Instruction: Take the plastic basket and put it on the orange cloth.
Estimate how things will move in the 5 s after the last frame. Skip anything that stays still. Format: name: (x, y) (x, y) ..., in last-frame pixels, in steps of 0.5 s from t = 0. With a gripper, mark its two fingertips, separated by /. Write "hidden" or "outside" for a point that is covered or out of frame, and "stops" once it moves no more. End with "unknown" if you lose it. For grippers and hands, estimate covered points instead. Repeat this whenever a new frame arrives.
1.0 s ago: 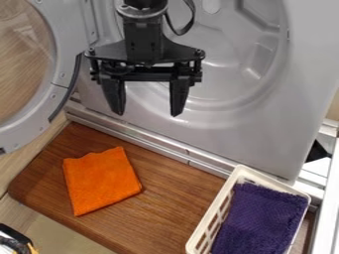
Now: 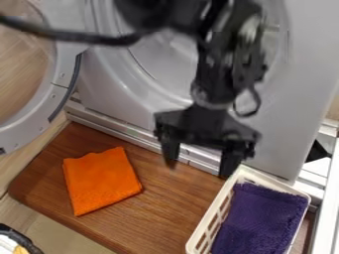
white plastic basket with purple cloth: (249, 225) (249, 225) (249, 225) (250, 224) (250, 223) (241, 221) (201, 213) (160, 185) (133, 174) (127, 177) (123, 178)
black robot gripper: (171, 168)/(224, 178) (177, 190)/(224, 198) (193, 209)/(236, 216) (202, 220)/(230, 226) (207, 220)/(219, 223) (199, 212)/(210, 215) (157, 207)/(169, 211) (121, 175)/(132, 179) (100, 165)/(110, 169) (97, 169)/(105, 172) (90, 171)/(106, 175)

